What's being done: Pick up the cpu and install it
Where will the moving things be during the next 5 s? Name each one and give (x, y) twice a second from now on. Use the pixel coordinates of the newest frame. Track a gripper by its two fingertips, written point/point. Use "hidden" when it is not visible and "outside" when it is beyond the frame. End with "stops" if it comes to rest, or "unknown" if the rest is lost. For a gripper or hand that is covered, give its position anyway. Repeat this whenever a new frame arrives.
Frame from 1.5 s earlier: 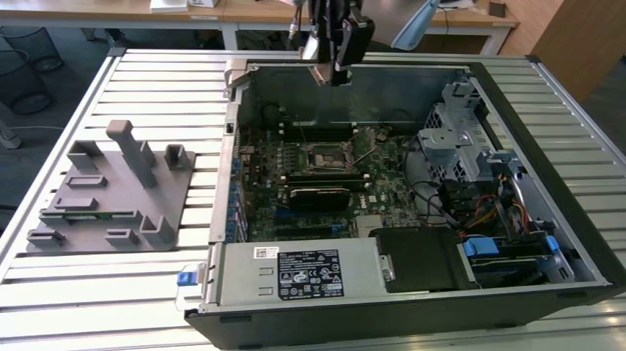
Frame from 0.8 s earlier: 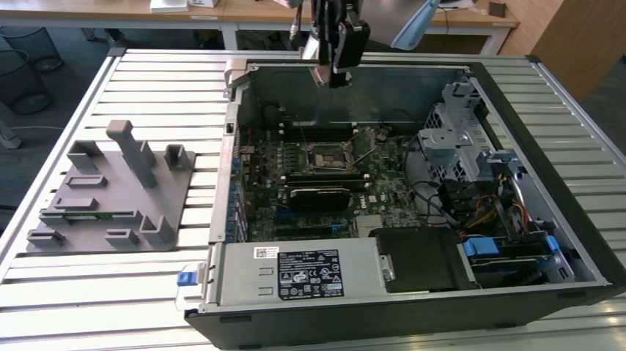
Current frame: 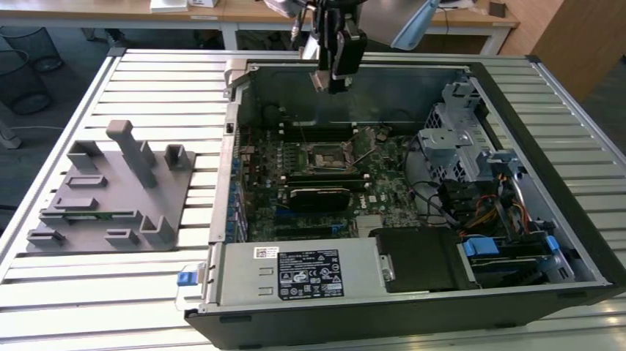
silver CPU chip: (329, 79) (329, 80) (329, 81) (329, 82) (329, 83) (329, 84) (329, 87) (329, 92) (329, 93) stops
gripper: (334, 98)/(325, 80) (333, 99)/(325, 80) (333, 100)/(325, 81) (333, 101)/(325, 82) (333, 101)/(325, 82) (333, 102)/(325, 84) (332, 106)/(325, 87) (333, 110)/(326, 91) (332, 110)/(327, 92) (332, 113)/(326, 95) (331, 116)/(326, 98)

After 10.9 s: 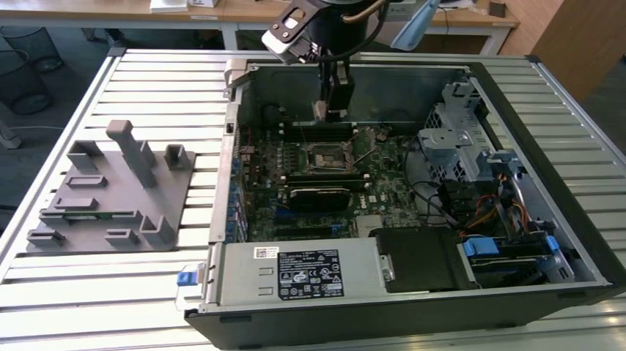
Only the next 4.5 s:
silver CPU chip: (329, 110) (329, 111) (329, 112) (329, 113) (329, 114) (329, 115) (329, 117) (329, 121) (329, 124) (329, 127)
gripper: (330, 127)/(326, 109) (330, 128)/(326, 110) (330, 129)/(326, 111) (330, 130)/(326, 112) (330, 130)/(326, 112) (330, 131)/(326, 113) (329, 134)/(326, 116) (328, 138)/(326, 120) (328, 141)/(325, 123) (330, 145)/(326, 127)

